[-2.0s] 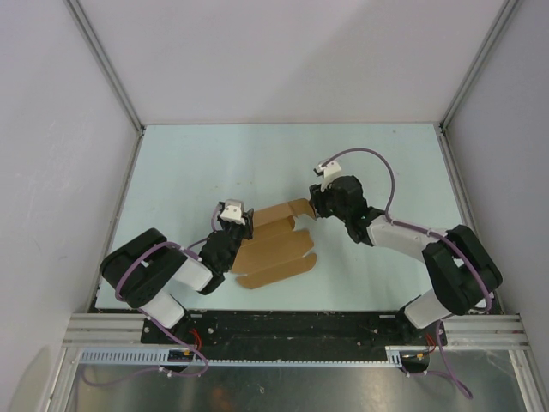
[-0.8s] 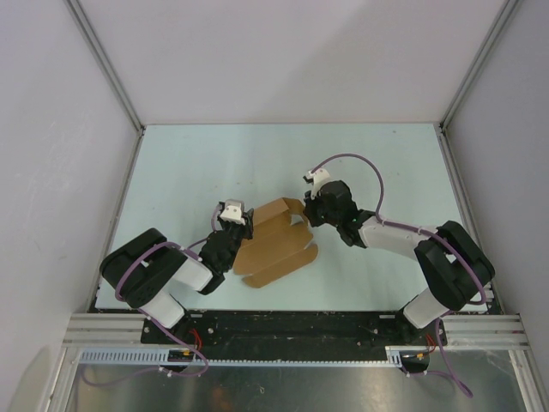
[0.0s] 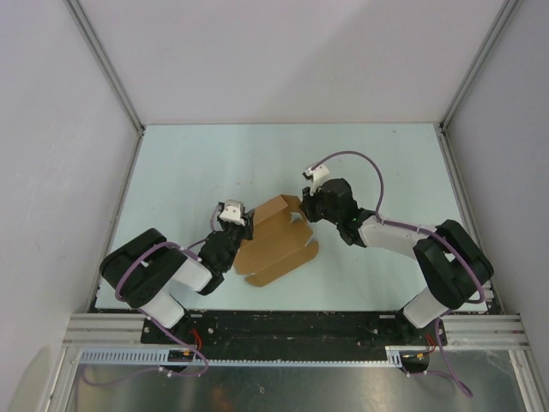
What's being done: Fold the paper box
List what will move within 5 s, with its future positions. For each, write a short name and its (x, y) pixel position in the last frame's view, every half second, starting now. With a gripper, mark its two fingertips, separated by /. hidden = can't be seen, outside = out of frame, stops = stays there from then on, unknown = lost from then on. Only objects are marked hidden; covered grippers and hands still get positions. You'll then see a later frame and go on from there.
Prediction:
robot's right gripper: (301, 205)/(302, 205) (302, 204)/(304, 202) (299, 200)/(299, 200) (294, 196)/(295, 196) (292, 197)/(292, 197) (290, 198)/(291, 197) (283, 197)/(286, 196) stops

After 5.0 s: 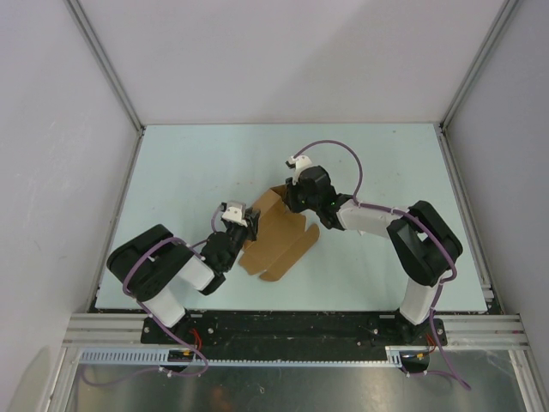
robot's right gripper: (285, 200)/(286, 200) (286, 201)/(290, 199) (288, 206)/(296, 202) (298, 205)/(298, 205) (295, 211)/(295, 211) (296, 214)/(296, 214) (292, 214)/(296, 213) (294, 212)/(301, 210) (296, 211)/(307, 208) (298, 206)/(309, 203) (295, 204)/(304, 201)

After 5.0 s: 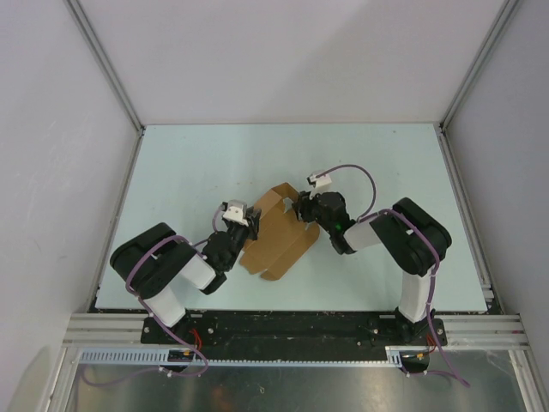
robot's right gripper: (294, 203)/(304, 200) (293, 200)/(298, 198) (289, 198)/(292, 198) (285, 202)/(287, 201) (283, 206)/(286, 205) (283, 208)/(286, 206) (283, 207)/(288, 205) (284, 205)/(292, 202) (287, 200)/(293, 199) (289, 203)/(292, 202) (290, 202)/(290, 202)

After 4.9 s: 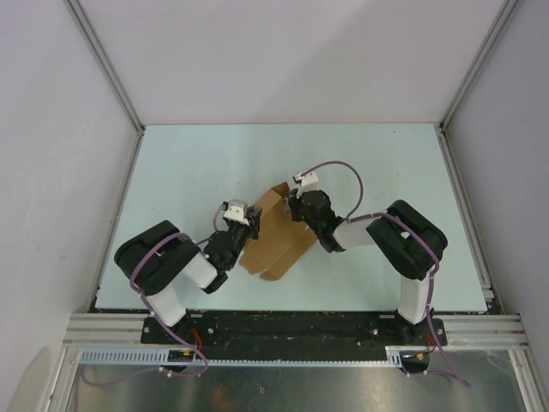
robot's right gripper: (290, 202)/(290, 202) (288, 204)/(288, 204) (288, 203)/(288, 203) (285, 201)/(285, 201) (284, 201)/(284, 201) (282, 201)/(282, 201) (280, 202)/(280, 201) (281, 204)/(281, 204) (282, 205)/(283, 204) (286, 203)/(293, 200) (294, 200)/(303, 197)

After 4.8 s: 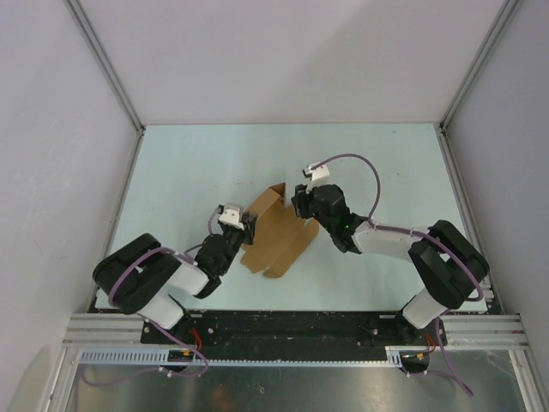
brown cardboard box blank: (276, 230) (275, 229) (275, 229) (275, 229) (275, 229) (275, 229) (275, 229) (275, 229) (274, 230) (266, 237) (262, 240)
robot's left gripper: (250, 212)/(256, 214) (251, 214)/(257, 216) (253, 210)/(259, 212) (255, 197)/(262, 199) (259, 204)/(265, 206) (259, 202)/(265, 203) (257, 198)/(263, 200) (253, 202)/(259, 204) (251, 210)/(257, 212) (258, 218)/(263, 220) (273, 239)/(278, 241)
robot's right gripper: (294, 198)/(302, 195) (302, 202)/(305, 201) (300, 206)/(303, 205) (305, 202)/(311, 201) (304, 202)/(311, 201) (308, 203)/(316, 202) (304, 208)/(313, 205) (302, 213)/(307, 211) (301, 215)/(301, 215) (300, 233)/(300, 233) (301, 234)/(310, 234)

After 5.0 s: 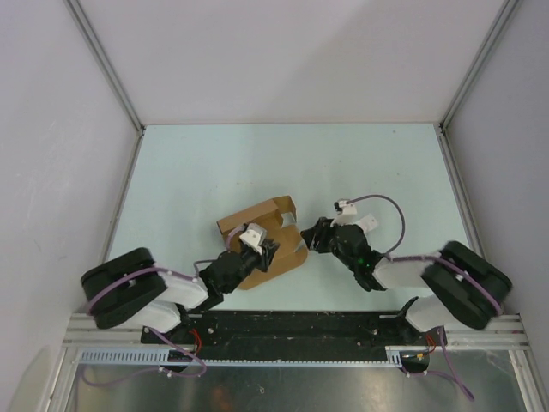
robot's left gripper: (274, 240)/(279, 243) (284, 245)/(287, 247) (294, 235)/(299, 238) (293, 236)/(298, 239) (289, 238)/(294, 240) (289, 241)/(292, 243) stops
robot's right gripper: (302, 232)/(312, 231) (315, 221)/(326, 220) (318, 219)/(330, 217) (319, 219)/(331, 217) (306, 210)/(321, 206) (294, 203)/(309, 198) (290, 204)/(300, 200) (292, 206)/(295, 205) (291, 211)/(291, 211) (290, 215)/(290, 215) (293, 222)/(293, 222)

